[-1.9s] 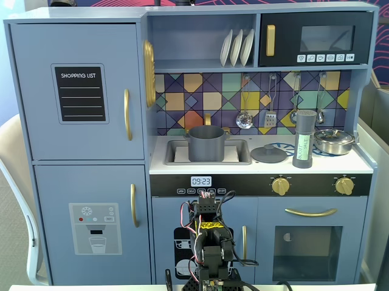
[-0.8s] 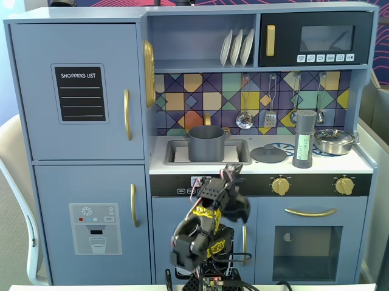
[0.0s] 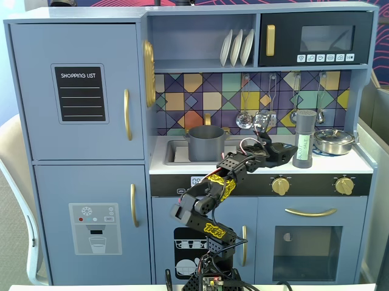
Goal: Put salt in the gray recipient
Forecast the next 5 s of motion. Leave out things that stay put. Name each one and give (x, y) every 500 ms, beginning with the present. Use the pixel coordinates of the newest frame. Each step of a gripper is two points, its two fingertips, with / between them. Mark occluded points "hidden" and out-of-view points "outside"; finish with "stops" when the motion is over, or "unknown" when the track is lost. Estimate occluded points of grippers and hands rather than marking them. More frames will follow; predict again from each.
gray salt shaker with green label: (304, 139) (304, 139) (304, 139) (304, 139) (304, 139) (306, 138) (303, 135) (257, 110) (219, 93) (201, 97) (194, 97)
black robot gripper: (294, 147)/(298, 148) (291, 142)/(308, 141) (294, 138)/(315, 138) (294, 136)/(318, 136) (295, 135)/(321, 135) (297, 132)/(320, 132) (295, 130)/(317, 129) (256, 113)/(262, 101) (222, 101)/(220, 82) (200, 106)/(211, 89) (190, 105)/(206, 93)

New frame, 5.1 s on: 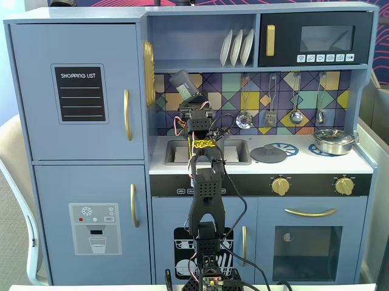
gray salt shaker with green label: (194, 96) (203, 110) (201, 108) (199, 106) (190, 93) (198, 103) (189, 91) (196, 101) (215, 93) (270, 99) (298, 123)
black robot gripper: (189, 104)/(205, 93) (196, 116)/(214, 105) (195, 114)/(211, 103) (193, 113)/(209, 100) (185, 101)/(201, 87) (191, 110)/(208, 97) (184, 98)/(199, 84) (190, 108)/(206, 95) (214, 102)/(220, 83) (263, 100)/(279, 101) (289, 119)/(311, 119)

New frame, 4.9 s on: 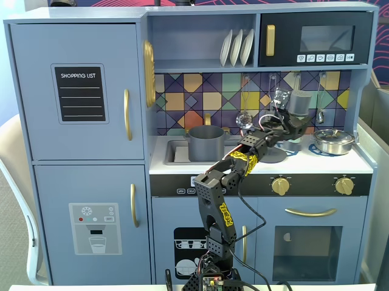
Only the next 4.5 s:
gray salt shaker with green label: (297, 121) (302, 128) (306, 135) (306, 139) stops
black robot gripper: (288, 118)/(310, 118) (293, 124)/(316, 123) (297, 131)/(321, 130) (297, 135)/(321, 134) (298, 137)/(324, 136) (303, 149)/(314, 150) (247, 180)/(251, 181) (217, 208)/(221, 209) (206, 224)/(209, 224) (207, 224)/(210, 224)

